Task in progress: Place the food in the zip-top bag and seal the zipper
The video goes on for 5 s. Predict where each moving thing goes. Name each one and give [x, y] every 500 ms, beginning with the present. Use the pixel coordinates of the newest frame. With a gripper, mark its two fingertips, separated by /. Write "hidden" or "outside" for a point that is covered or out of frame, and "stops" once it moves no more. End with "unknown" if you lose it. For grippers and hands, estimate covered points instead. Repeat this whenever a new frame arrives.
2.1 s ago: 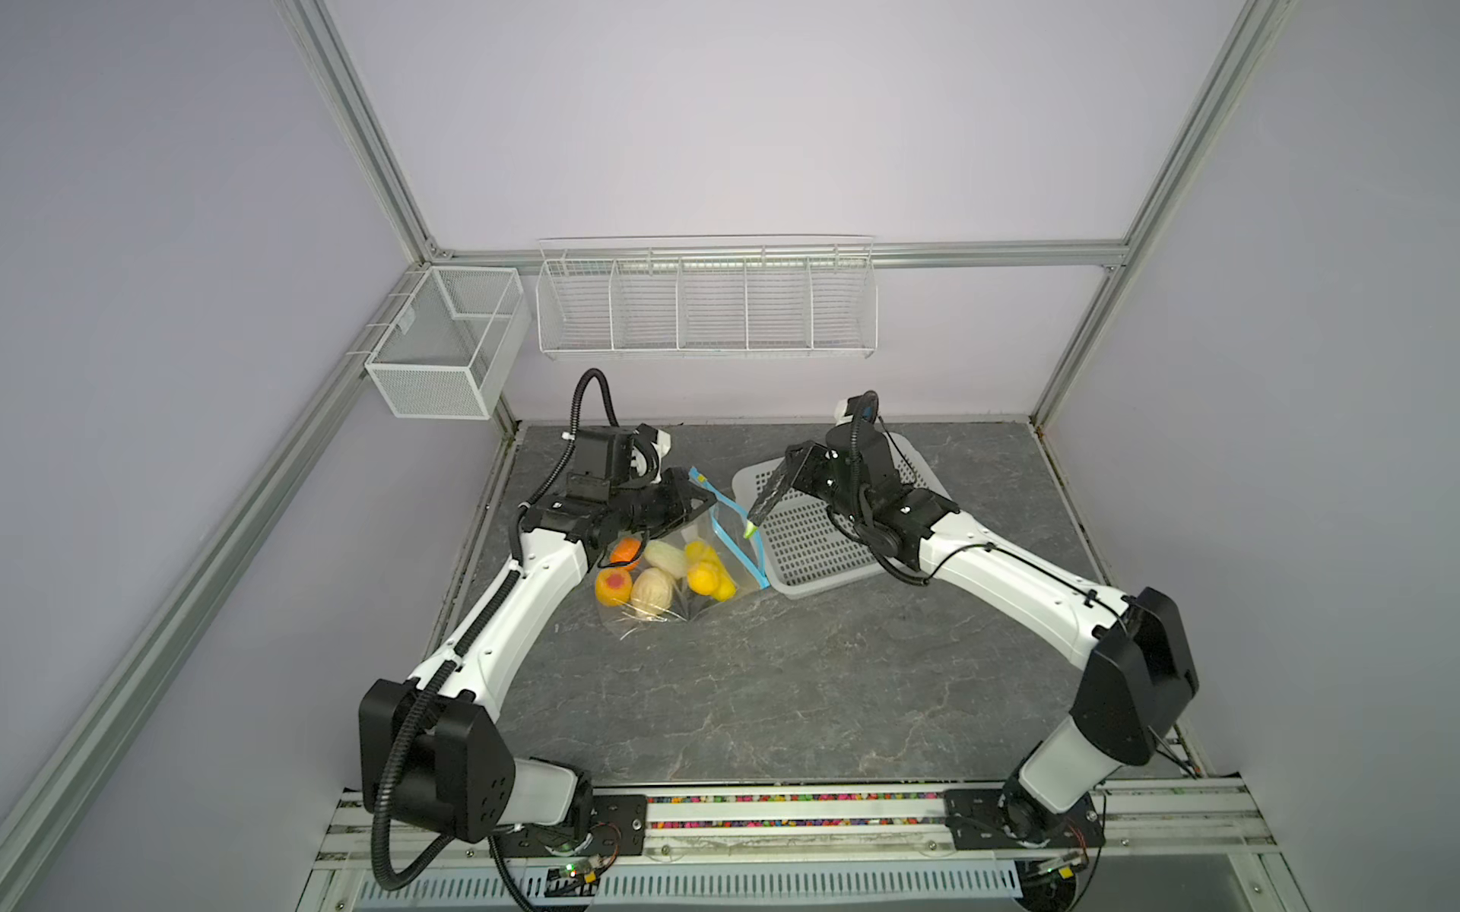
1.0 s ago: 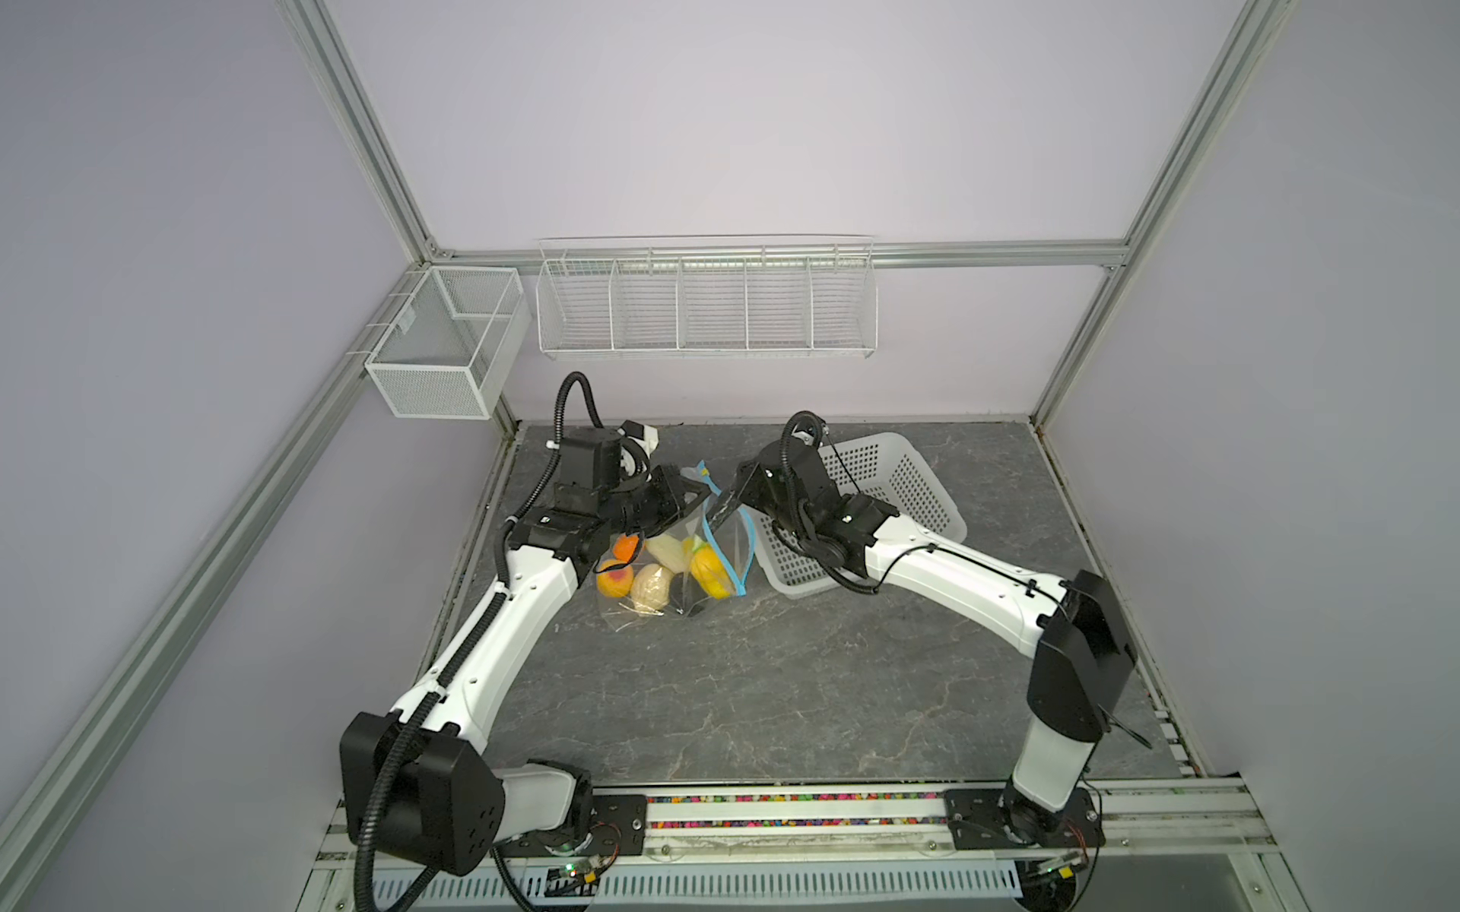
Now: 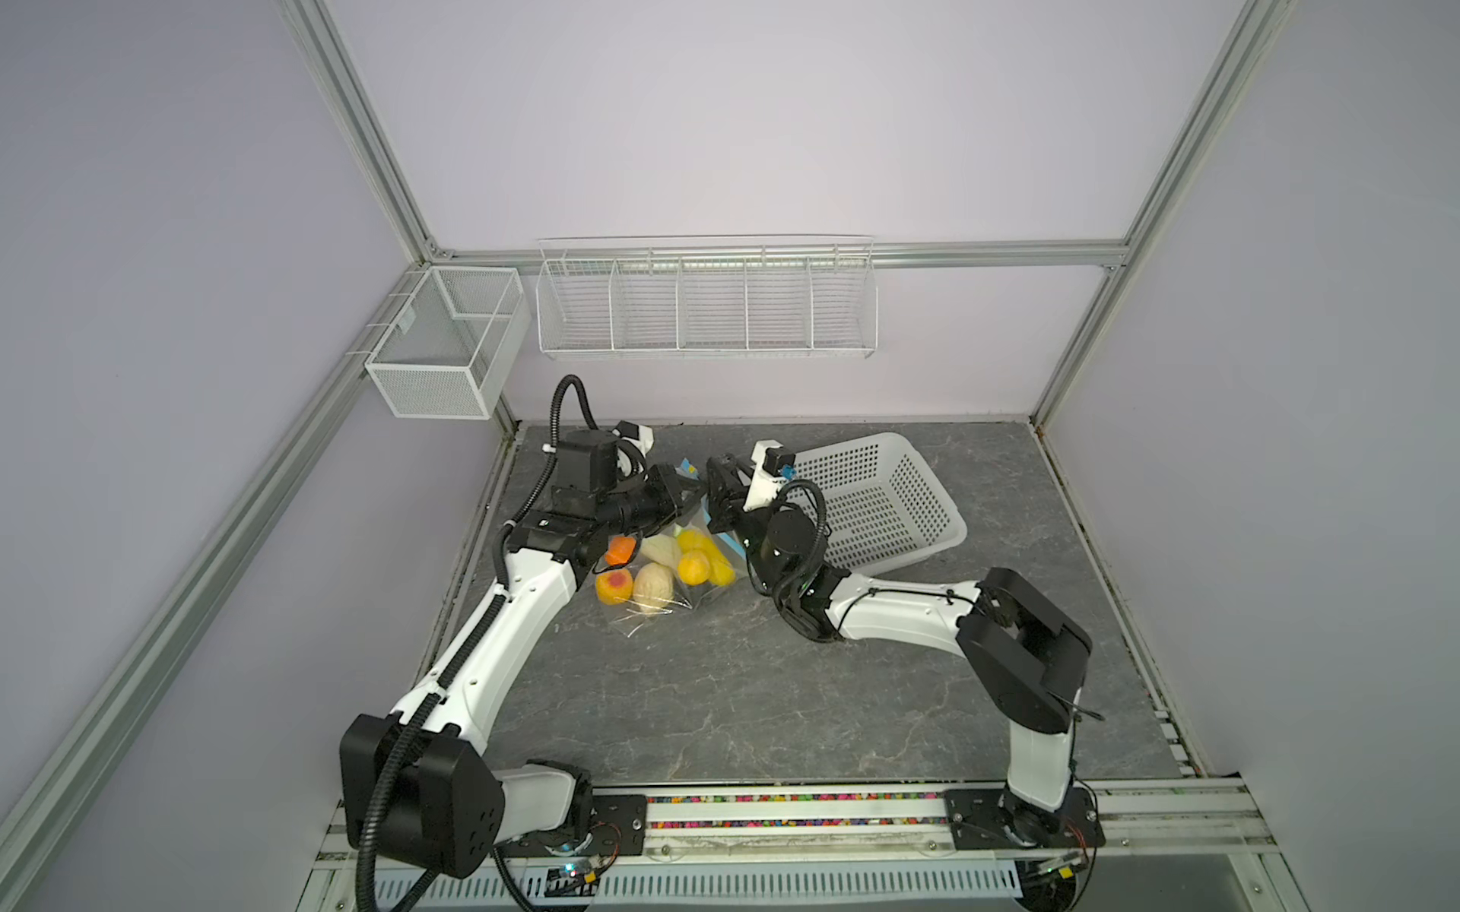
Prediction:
white perforated plastic basket: [846, 511] [846, 511] [846, 511] [846, 511] [846, 511] [841, 492] [827, 461] [823, 451] stops
long dark eggplant: [691, 499] [681, 514] [671, 529] [669, 531] stops
robot's right gripper: [710, 461]/[727, 459] [701, 475]/[733, 473] [727, 452]/[764, 444] [802, 553]/[837, 541] [834, 619]/[869, 605] [815, 584]/[848, 570] [797, 526]/[829, 516] [791, 515]/[817, 508] [760, 569]/[781, 552] [735, 577]/[744, 570] [732, 568]/[733, 567]

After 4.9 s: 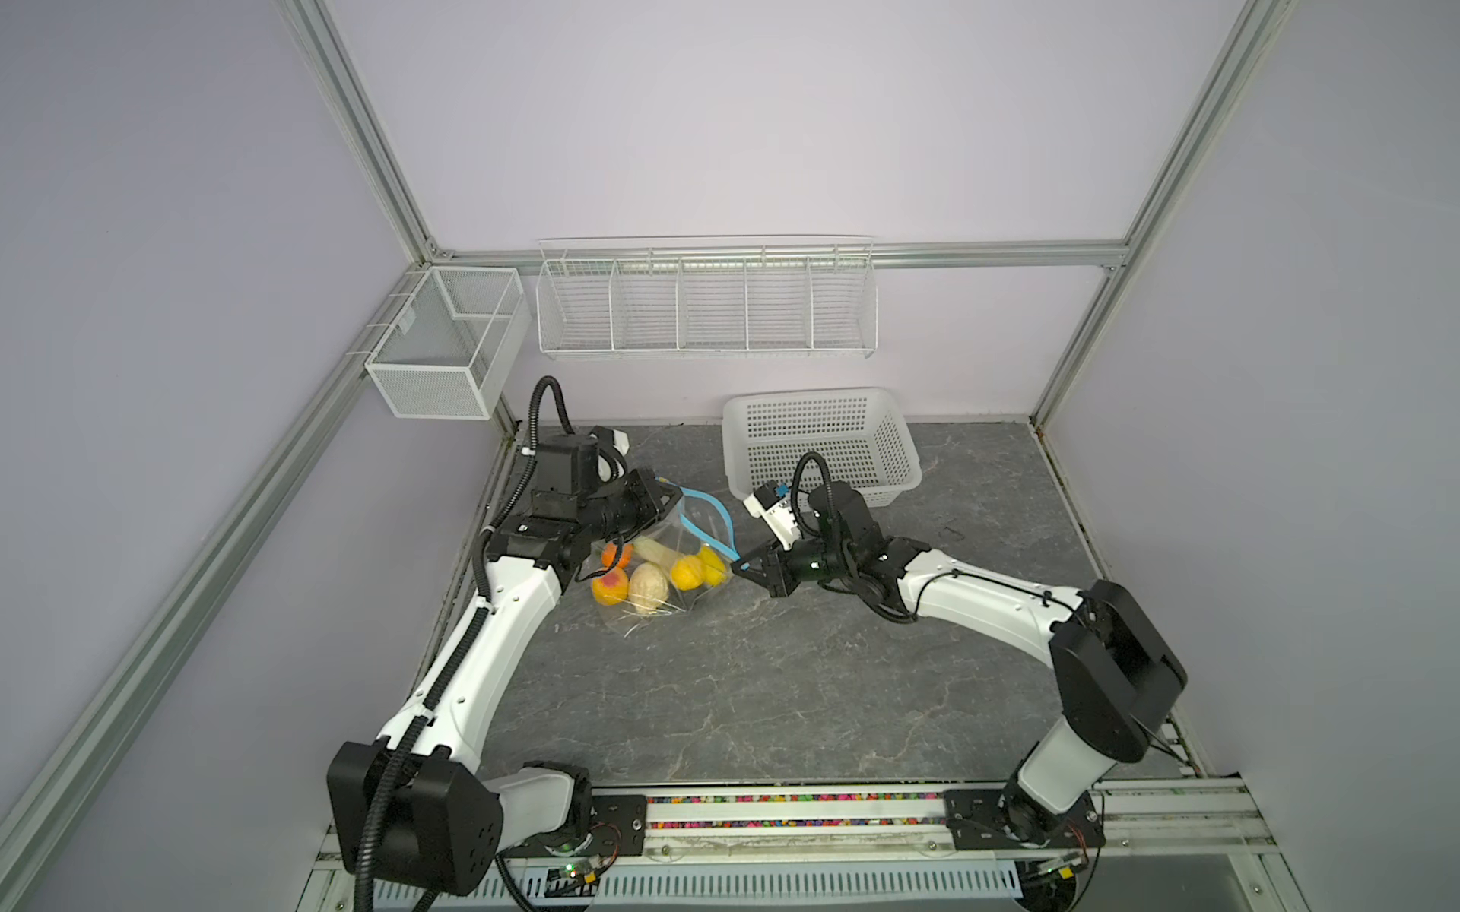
clear zip-top bag with blue zipper: [668, 554] [680, 547] [706, 547] [735, 544] [759, 534] [767, 527] [771, 524] [771, 523] stops
long dark eggplant: [662, 536] [666, 547] [683, 573] [712, 588] [745, 586] [759, 582] [764, 579] [764, 579] [765, 576] [766, 570] [766, 565]
yellow oblong fruit: [707, 565] [714, 547] [703, 560] [712, 568] [742, 567] [753, 564] [757, 561] [757, 561] [758, 558] stops
white radish: [657, 552] [664, 554] [701, 555] [738, 553] [762, 544] [770, 539] [775, 536] [774, 536] [775, 534] stops
yellow-red peach: [609, 586] [632, 597] [676, 609] [725, 613] [765, 605] [778, 598] [782, 595] stops
robot's left gripper: [678, 494]/[679, 493] [669, 489]/[670, 488] [672, 491]/[674, 490] [652, 487]/[687, 482] [622, 500]/[660, 508] [657, 503]/[684, 528] [669, 505]/[688, 526] [690, 509]/[691, 510] [682, 511]/[683, 512] [685, 524]/[693, 536] [672, 495]/[695, 523]
robot's right gripper: [731, 569]/[733, 568] [742, 534]/[743, 532] [766, 503]/[767, 501] [792, 494]/[792, 492] [812, 474]/[812, 471] [823, 466]/[823, 464] stops

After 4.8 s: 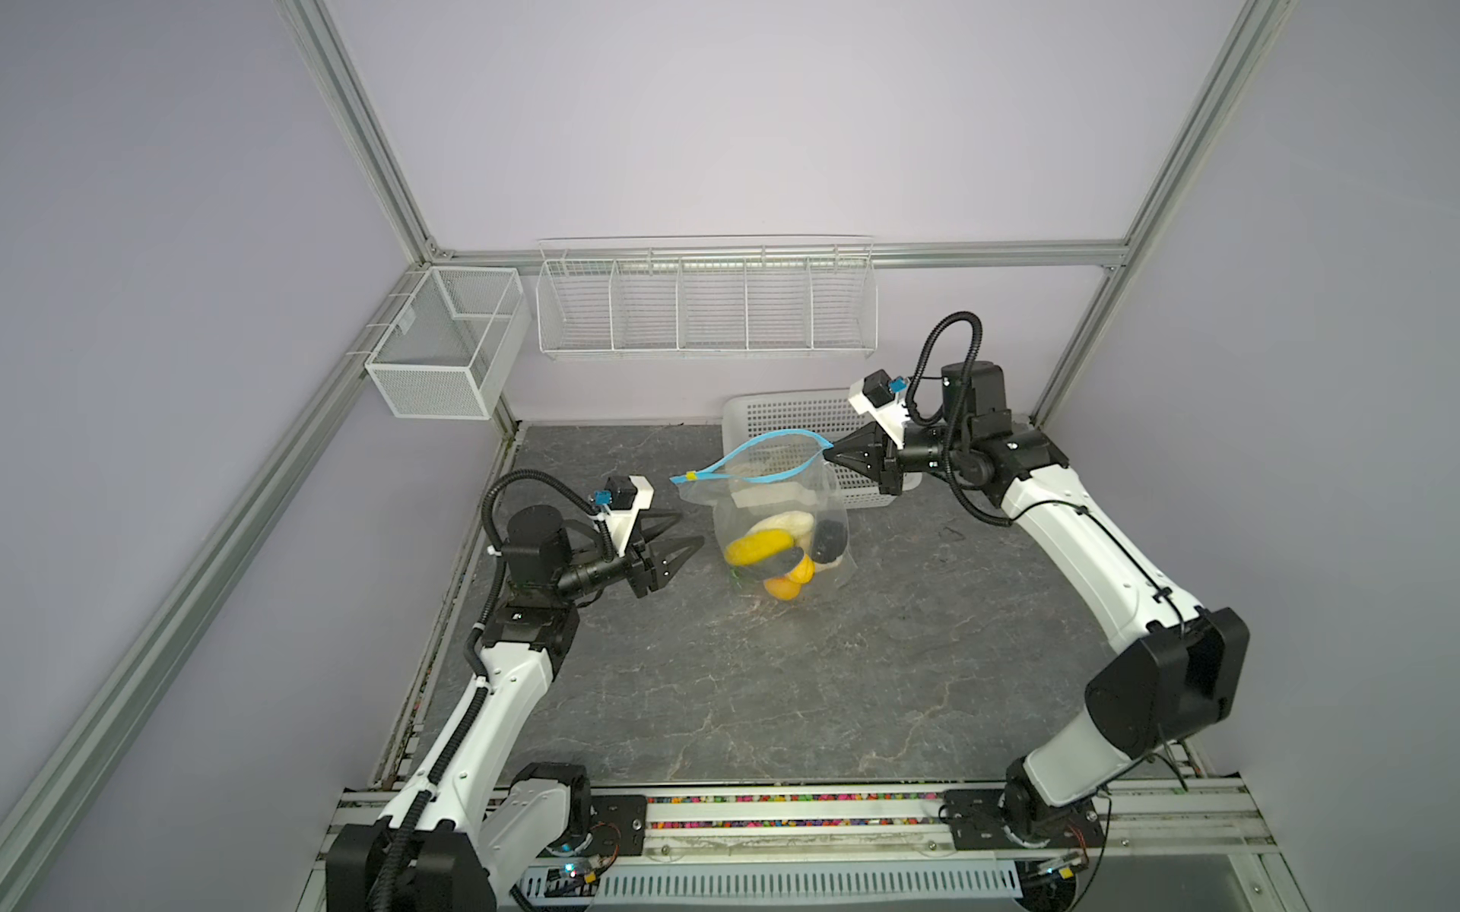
clear zip-top bag with blue zipper: [773, 513] [771, 511] [769, 511] [769, 506] [769, 506] [769, 506] [767, 507] [762, 510] [787, 515] [774, 539] [773, 560]
long dark eggplant: [766, 565] [764, 563] [762, 563] [764, 561] [764, 561] [764, 560] [761, 560] [755, 569] [787, 577] [761, 603] [757, 617]
yellow oblong fruit: [760, 547] [757, 547] [755, 545] [755, 543] [755, 543] [755, 542] [751, 542] [743, 551] [776, 559] [751, 584] [748, 596]
white radish: [782, 527] [778, 524] [776, 524] [776, 520] [776, 520] [776, 520] [771, 521] [758, 526] [794, 534] [771, 560] [764, 569]
yellow-red peach: [782, 586] [778, 584] [773, 584] [776, 579] [776, 579] [776, 579] [771, 578] [763, 583] [803, 593] [768, 620] [762, 632]
robot's left gripper: [682, 515]/[700, 540] [661, 472]/[684, 502] [665, 463]/[682, 491] [673, 466]/[684, 486] [679, 468]/[683, 477] [680, 469]/[688, 483] [687, 480]/[688, 482] [690, 476]/[691, 477] [700, 491]/[701, 493] [712, 504]/[714, 505] [719, 524]/[721, 525]
robot's right gripper: [823, 456]/[824, 454] [820, 455]/[821, 453] [823, 451]/[823, 449] [823, 448]/[823, 446] [823, 447]/[824, 445] [824, 445]/[824, 443] [824, 444]/[825, 443] [826, 449]/[827, 447] [848, 454]/[848, 452] [837, 500]/[845, 478] [807, 554]/[803, 495]

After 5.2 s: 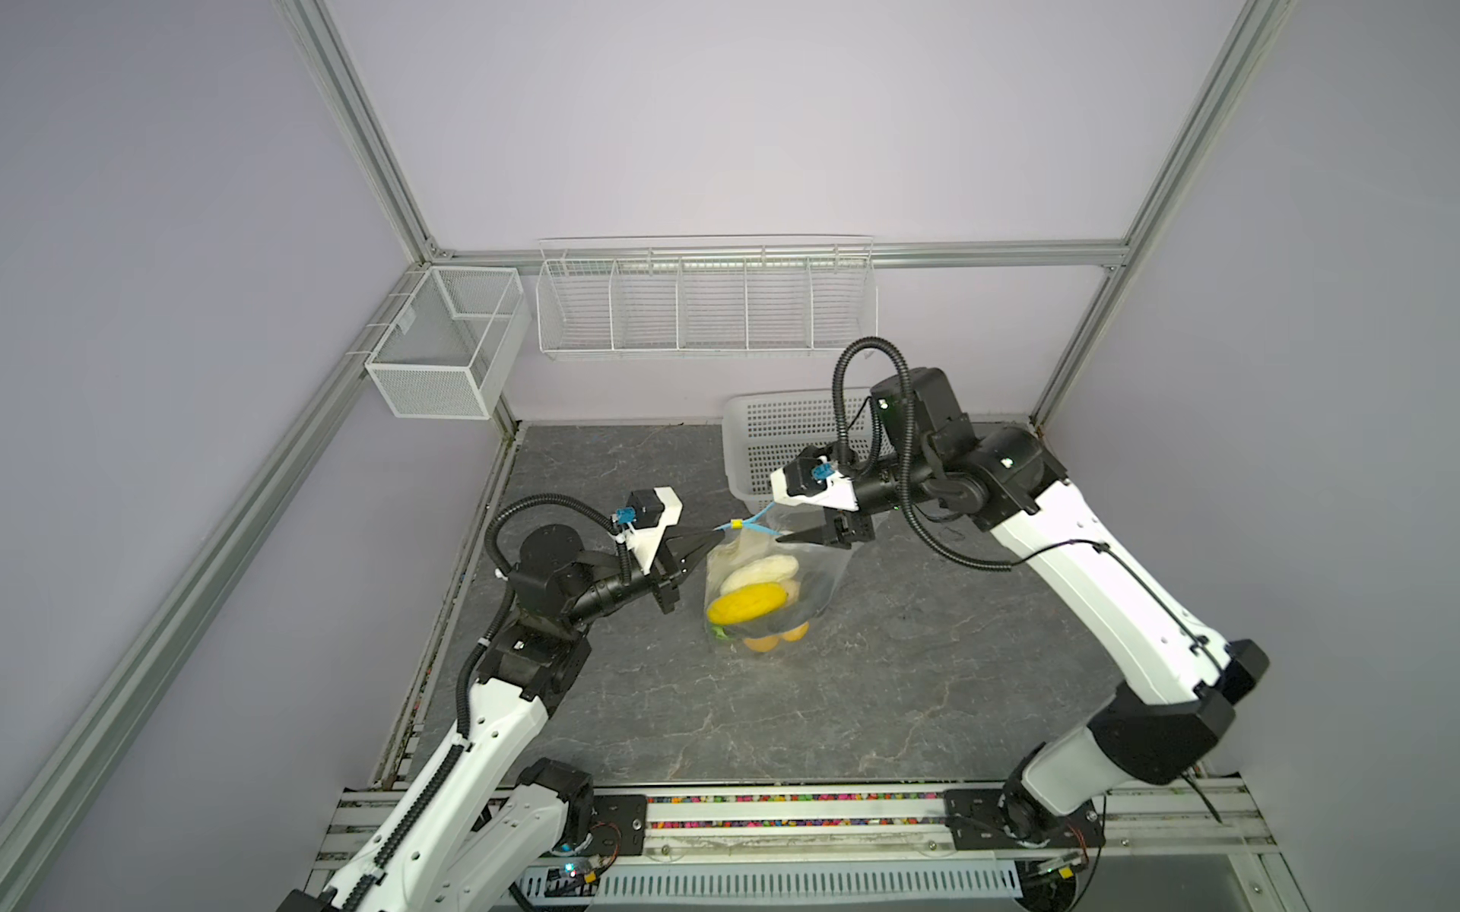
robot's right gripper: [779, 540]/[771, 488] [755, 537]/[748, 505] [752, 551]/[745, 519] [752, 533]/[751, 526] [753, 533]/[752, 529] [751, 535]/[750, 531] [746, 548]/[740, 525] [733, 543]/[728, 526] stops

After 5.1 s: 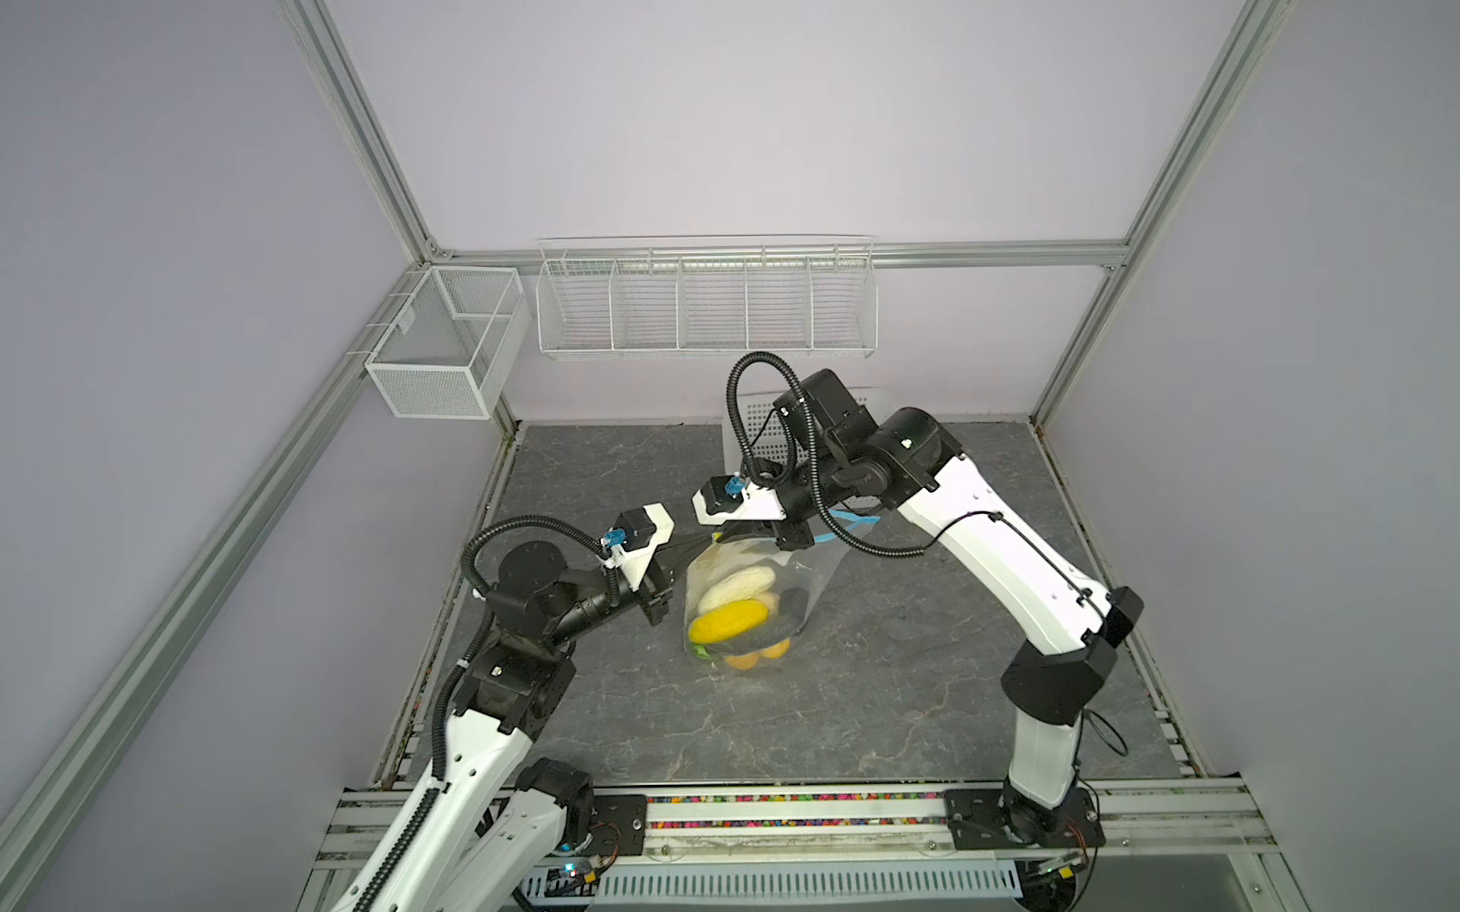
clear zip-top bag with blue zipper: [760, 586] [756, 587] [752, 588] [747, 588] [738, 586] [728, 582] [718, 577] [709, 572] [701, 572] stops
long dark eggplant: [741, 638] [740, 639] [738, 640] [733, 638] [727, 636] [716, 632] [707, 626] [698, 620] [692, 620] stops
yellow oblong fruit: [730, 620] [727, 620] [725, 620] [720, 620] [713, 618] [702, 614] [693, 608] [684, 602] [677, 604] stops
white radish: [737, 588] [735, 588] [733, 588] [729, 588] [722, 586] [714, 582] [707, 577] [700, 572] [693, 572] stops
yellow-red peach: [741, 654] [740, 654] [738, 654] [733, 654] [727, 652] [716, 648] [707, 642] [698, 636] [690, 638] stops
robot's left gripper: [706, 536]/[707, 538] [699, 537]/[701, 539] [689, 535]/[691, 537] [678, 530]/[680, 532] [665, 524]/[667, 525] [648, 518]/[650, 520] [629, 510]/[631, 511] [615, 506]/[617, 507] [606, 507]/[608, 508] stops
robot's right gripper: [722, 540]/[720, 533] [721, 540]/[719, 534] [721, 539]/[720, 534] [723, 536]/[722, 531] [728, 530]/[727, 525] [731, 526]/[730, 522] [735, 521]/[735, 517] [741, 516]/[741, 512] [746, 516]/[746, 512] [757, 513]/[757, 509] [769, 511]/[769, 507]

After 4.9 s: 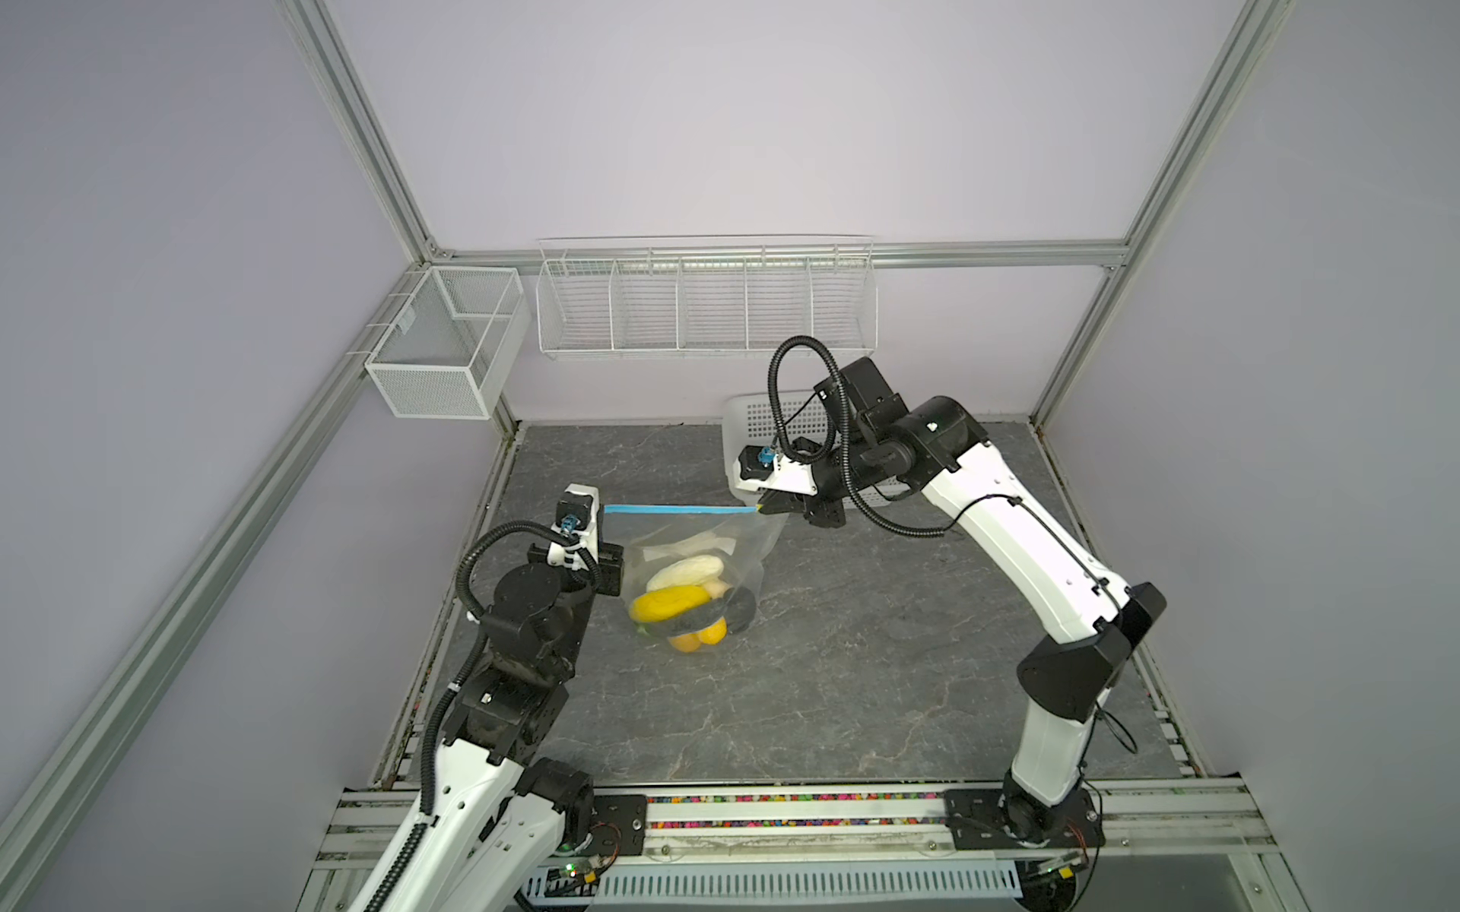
clear zip-top bag with blue zipper: [691, 572] [689, 570] [698, 572] [709, 575] [707, 579] [707, 579] [707, 570] [748, 520] [766, 524] [736, 544] [723, 584]
long dark eggplant: [684, 620] [682, 618] [687, 618] [693, 625] [691, 632] [691, 632] [691, 622] [728, 559] [741, 558] [722, 560] [689, 586]
yellow oblong fruit: [671, 602] [668, 600] [673, 600] [678, 606] [675, 616] [675, 616] [678, 604] [719, 536] [745, 535] [728, 550] [709, 588]
white radish: [687, 572] [684, 570] [689, 570] [689, 577] [684, 584] [684, 584] [693, 572] [746, 520] [776, 538] [753, 568] [728, 616]
yellow-red peach: [684, 636] [682, 634] [684, 634] [689, 641] [689, 650] [689, 650] [687, 641] [719, 570] [735, 573] [711, 582] [671, 611]
robot's left gripper: [595, 508]/[598, 508] [593, 508]/[596, 508] [623, 509]/[625, 510] [652, 515]/[654, 517] [651, 517]/[653, 518] [650, 517]/[652, 518] [610, 495]/[677, 528] [588, 520]/[653, 532] [611, 560]/[665, 549] [570, 568]/[627, 545] [572, 566]/[629, 541]
robot's right gripper: [765, 510]/[765, 506] [773, 509]/[772, 505] [767, 532]/[763, 497] [734, 523]/[734, 483] [733, 521]/[733, 503] [732, 515]/[732, 512] [737, 508]/[737, 506] [762, 481]/[763, 480] [778, 485]/[780, 484] [707, 501]/[710, 501] [795, 542]/[797, 543]

